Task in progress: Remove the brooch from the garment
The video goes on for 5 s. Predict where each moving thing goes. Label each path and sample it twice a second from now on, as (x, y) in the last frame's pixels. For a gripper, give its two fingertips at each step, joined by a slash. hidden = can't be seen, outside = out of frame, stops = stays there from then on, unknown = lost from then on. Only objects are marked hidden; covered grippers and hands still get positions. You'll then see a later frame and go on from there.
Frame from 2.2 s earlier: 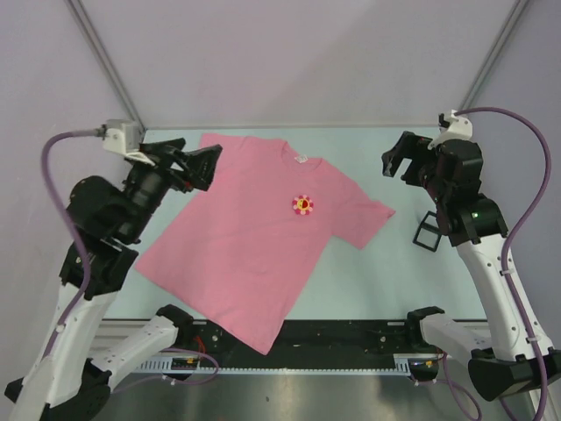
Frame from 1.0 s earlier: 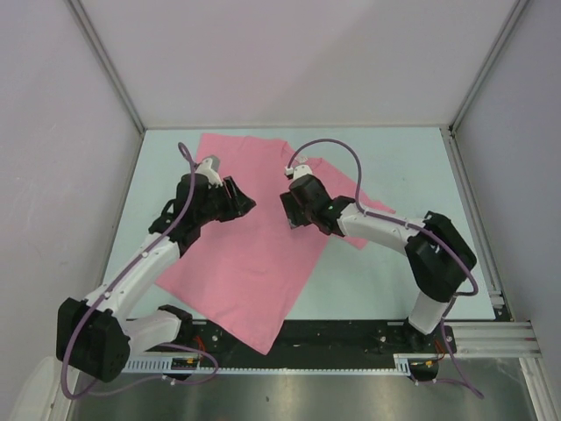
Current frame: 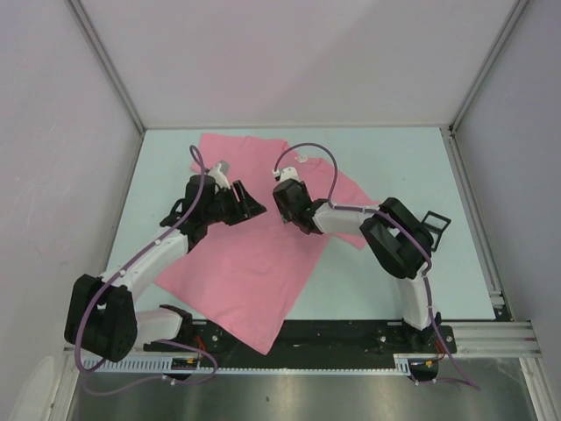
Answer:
robot's left gripper: (253, 213)/(264, 208) (255, 211)/(265, 207) (255, 213)/(266, 209) (264, 218)/(275, 214) (277, 219)/(286, 215) (287, 211)/(295, 207) (298, 198)/(303, 195) (298, 201)/(303, 198) (297, 199)/(300, 197) (302, 202)/(304, 201) (306, 211)/(307, 210)
robot's right gripper: (289, 210)/(303, 205) (293, 207)/(308, 202) (299, 203)/(307, 200) (303, 197)/(305, 197) (310, 199)/(311, 199) (311, 200)/(312, 200) (314, 202)/(315, 202) (309, 205)/(309, 205) (312, 208)/(312, 208) (319, 214)/(319, 214) (319, 213)/(319, 214)

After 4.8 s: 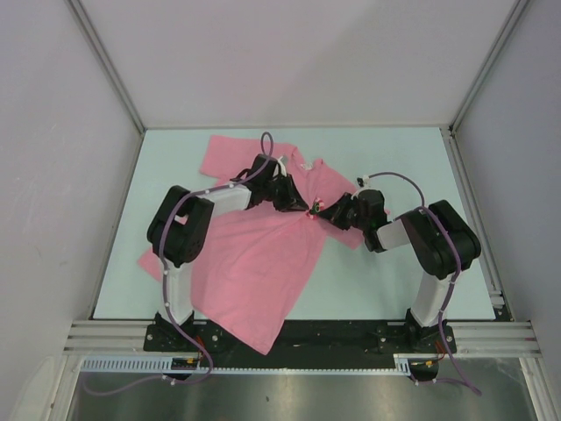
robot's right gripper: (319, 213)/(319, 213) (318, 213)/(321, 216) (313, 204)/(324, 209) (316, 200)/(319, 202) stops

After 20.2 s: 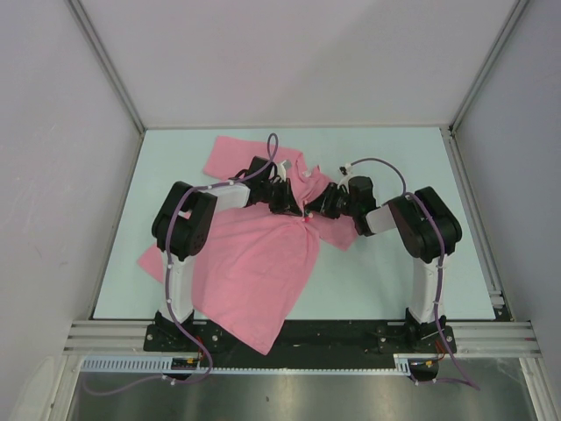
robot's left gripper: (302, 214)/(302, 214) (297, 210)/(302, 209) (292, 201)/(302, 199) (294, 209)/(302, 207) (296, 210)/(300, 209) (296, 209)/(303, 208) (293, 213)/(298, 212) (292, 203)/(300, 201) (304, 213)/(309, 213) (303, 220)/(303, 220) (302, 225)/(302, 225)
robot's right gripper: (306, 207)/(308, 208) (305, 207)/(306, 208) (304, 207)/(305, 208) (304, 207)/(305, 208) (305, 207)/(306, 208) (305, 208)/(307, 208) (307, 209)/(307, 209) (310, 214)/(311, 215) (312, 220)/(321, 226) (313, 211)/(322, 216) (311, 214)/(319, 218)

